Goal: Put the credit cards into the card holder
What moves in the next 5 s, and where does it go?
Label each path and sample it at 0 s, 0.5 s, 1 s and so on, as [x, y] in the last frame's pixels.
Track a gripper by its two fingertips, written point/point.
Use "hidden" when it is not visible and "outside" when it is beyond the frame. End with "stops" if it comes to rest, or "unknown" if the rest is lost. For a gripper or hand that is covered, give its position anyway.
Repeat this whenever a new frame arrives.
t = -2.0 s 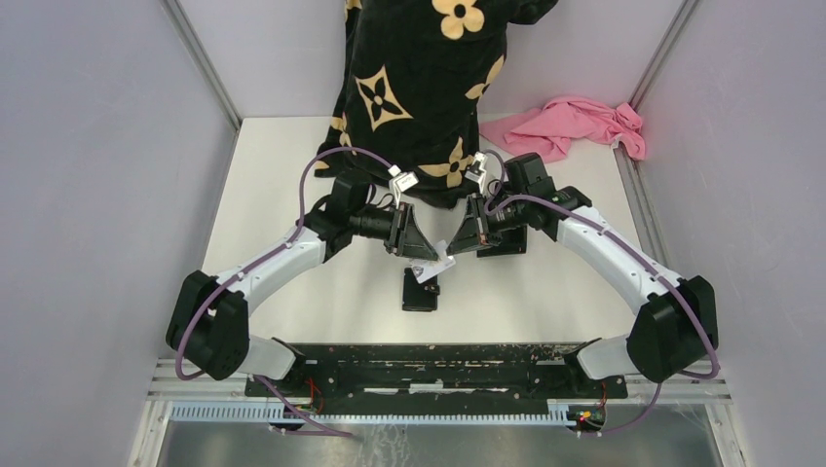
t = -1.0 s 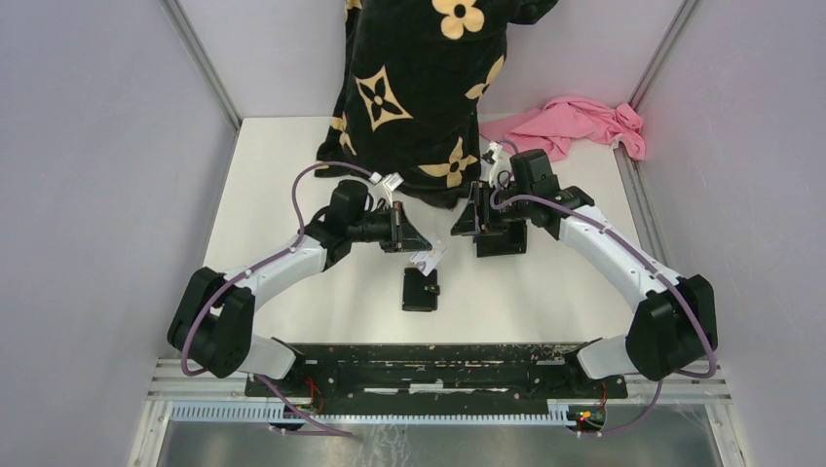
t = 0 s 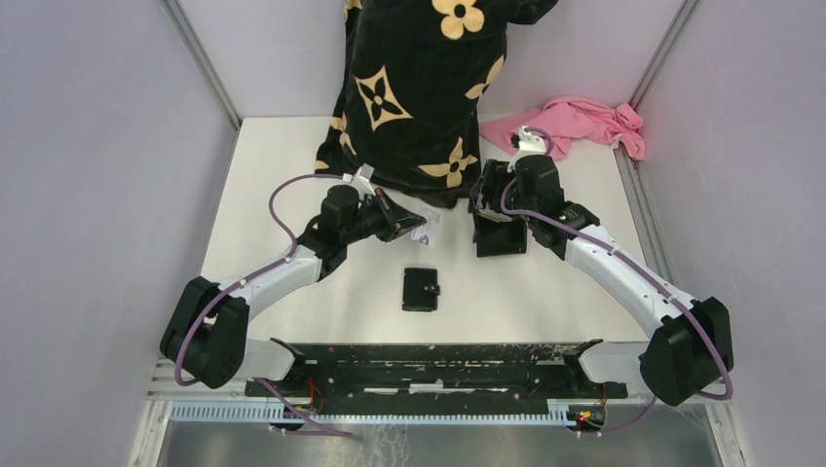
pale credit card: [425, 227] [427, 223] [429, 216] [429, 216] [430, 228] [417, 268] [424, 283] [434, 286] [445, 287] stops
robot's left gripper: [425, 220]/[425, 220] [425, 215]/[425, 215] [428, 210]/[428, 210] [426, 210]/[426, 209] [396, 237]/[406, 226] [382, 264]/[384, 262] [385, 273]/[385, 273] [389, 280]/[389, 280] [394, 285]/[394, 285] [398, 289]/[398, 289] [400, 292]/[400, 292]
robot's right gripper: [472, 190]/[496, 191] [443, 212]/[455, 215] [435, 214]/[442, 217] [434, 213]/[434, 213] [436, 224]/[436, 224] [417, 264]/[417, 264] [424, 276]/[424, 276] [437, 276]/[437, 276] [449, 280]/[449, 280] stops

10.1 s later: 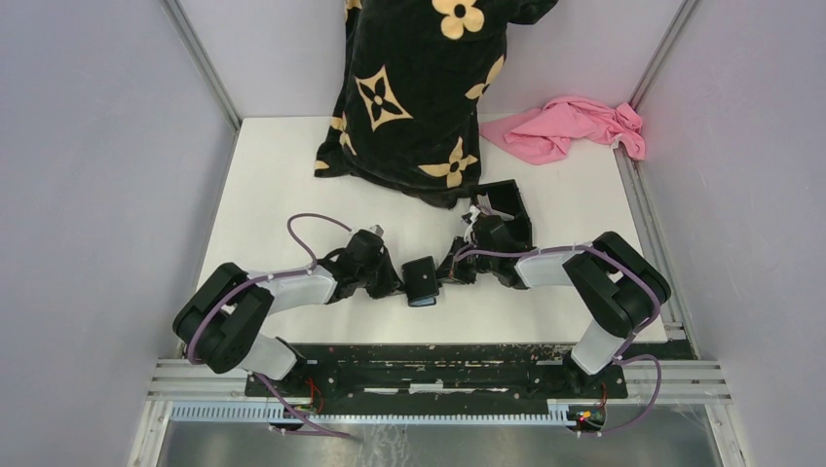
pale credit card: [431, 276] [434, 271] [432, 270] [432, 269] [441, 272] [448, 273] stops
robot's right gripper: [430, 279]/[430, 279] [429, 271]/[429, 271] [431, 267]/[431, 267] [430, 264]/[430, 264] [439, 268]/[439, 268] [448, 270]/[448, 270] stops

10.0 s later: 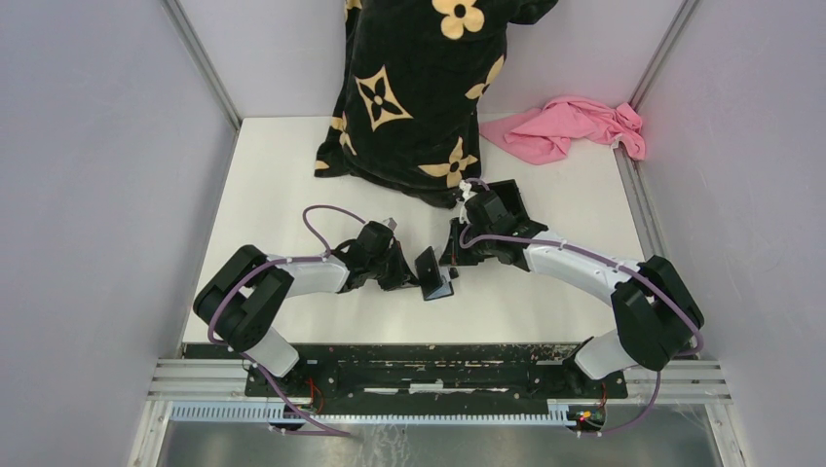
pale credit card: [441, 268] [427, 271] [423, 280] [429, 280] [431, 280] [431, 280] [431, 280] [434, 276] [440, 271] [441, 267] [440, 263]
robot's left gripper: [416, 285]/[416, 285] [416, 286]/[416, 286] [407, 295]/[407, 295] [380, 312]/[380, 312] [396, 283]/[396, 283] [409, 281]/[409, 281] stops
robot's right gripper: [440, 262]/[440, 262] [426, 266]/[426, 266] [422, 277]/[422, 277] [427, 274]/[427, 274] [429, 274]/[429, 274] [430, 274]/[430, 274] [429, 273]/[429, 273] [433, 268]/[433, 268] [442, 262]/[442, 262] [460, 254]/[460, 254] [451, 235]/[451, 235]

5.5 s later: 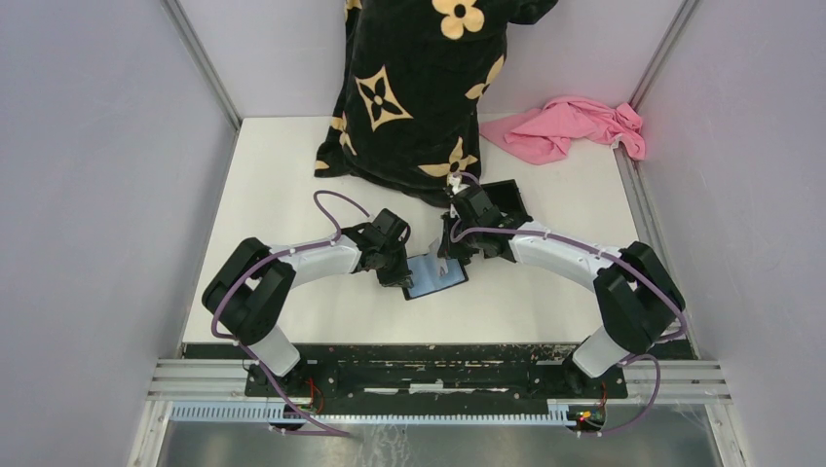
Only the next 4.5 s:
robot's left gripper: [411, 285]/[411, 285] [410, 285]/[410, 285] [410, 284]/[410, 284] [410, 284]/[410, 284] [410, 284]/[410, 284] [409, 284]/[409, 284] [400, 284]/[400, 284] [385, 290]/[385, 290] [392, 287]/[392, 287] [394, 286]/[394, 286]

